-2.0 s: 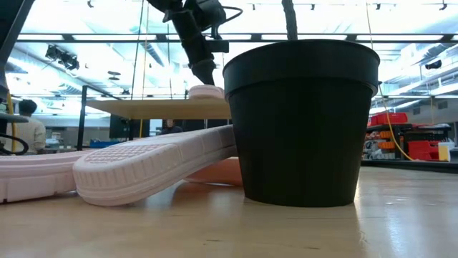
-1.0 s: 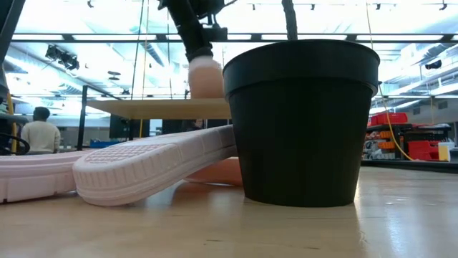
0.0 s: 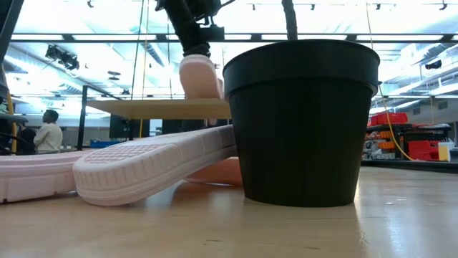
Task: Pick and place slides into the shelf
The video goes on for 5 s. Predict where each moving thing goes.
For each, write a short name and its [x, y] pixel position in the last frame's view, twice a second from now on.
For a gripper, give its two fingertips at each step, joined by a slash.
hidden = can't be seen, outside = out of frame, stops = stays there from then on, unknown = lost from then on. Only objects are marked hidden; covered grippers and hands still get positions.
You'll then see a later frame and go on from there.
pink slide sandal: [203, 80] [206, 82] [208, 88] stops
robot's left gripper: [211, 81]/[211, 81] [214, 81]/[214, 81] [216, 87]/[217, 88] [212, 86]/[212, 89] [197, 56]/[200, 56] [160, 30]/[163, 17] [154, 6]/outside outside [159, 26]/[162, 20] [152, 69]/[154, 64] [152, 87]/[154, 83]
robot's right gripper: outside outside outside outside outside outside outside/[325, 2] outside outside outside outside

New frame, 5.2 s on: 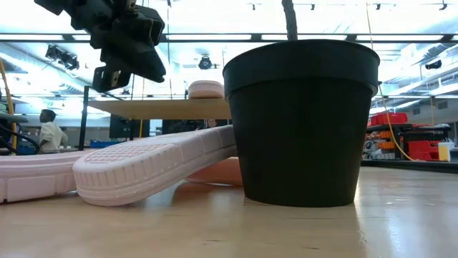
pink slide sandal: [170, 163] [171, 164] [171, 164] [172, 166] [177, 168] [177, 158] [172, 139] [161, 146] stops
pink slide sandal: [30, 177] [30, 177] [30, 177] [30, 177] [30, 177] [30, 176] [23, 174] stops
robot's left gripper: [161, 78]/[163, 73] [161, 113]/[165, 107] [166, 142]/[177, 122] [169, 155]/[183, 131] [179, 147]/[180, 145] [179, 129]/[180, 128] [171, 67]/[171, 67] [139, 58]/[140, 55] [105, 76]/[100, 53] [119, 73]/[116, 67] [105, 113]/[105, 118]

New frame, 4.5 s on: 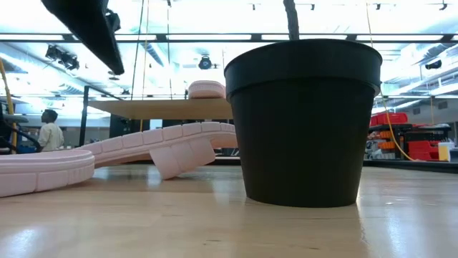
pink slide sandal: [159, 148] [159, 148] [159, 148] [161, 151] [162, 150] [142, 121] [120, 69] [120, 24] [132, 4] [153, 0] [182, 0]
robot's left gripper: [119, 73]/[116, 67] [105, 113]/[105, 118] [138, 116]/[143, 132] [136, 145]/[136, 171] [143, 154]/[145, 164] [129, 127]/[132, 132] [102, 56]/[108, 55] [121, 10]/[128, 6] [125, 4]/outside outside outside

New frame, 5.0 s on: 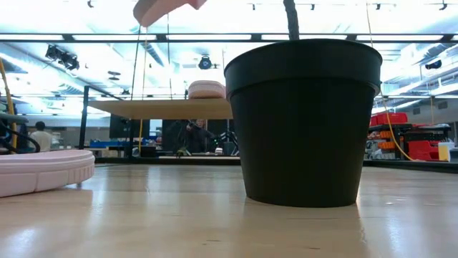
pink slide sandal: [182, 0] hidden hidden hidden hidden [175, 0] [177, 0] [178, 0] [179, 0] [187, 0] [204, 0]

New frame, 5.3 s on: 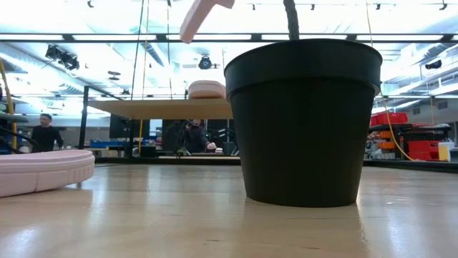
pink slide sandal: [213, 0] [227, 5] [236, 6] [224, 6] [211, 6] [203, 2] [201, 0] [207, 5] [218, 11] [218, 9] [214, 7]
robot's left gripper: outside outside outside outside outside [196, 12]/[191, 13] [197, 21]/[195, 23] [192, 21]/[190, 23] [189, 21]/[184, 23] [188, 15]/[184, 17] outside

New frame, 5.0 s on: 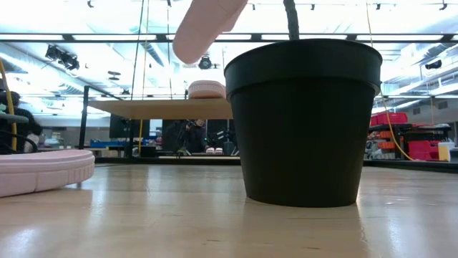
pink slide sandal: [214, 7] [214, 8] [212, 9] [213, 9] [213, 6] [198, 1] [182, 0] [173, 11] [161, 30] [153, 43] [147, 51]
robot's left gripper: outside outside outside outside outside outside outside outside outside [143, 10]/[142, 9] [142, 15]/[141, 15]

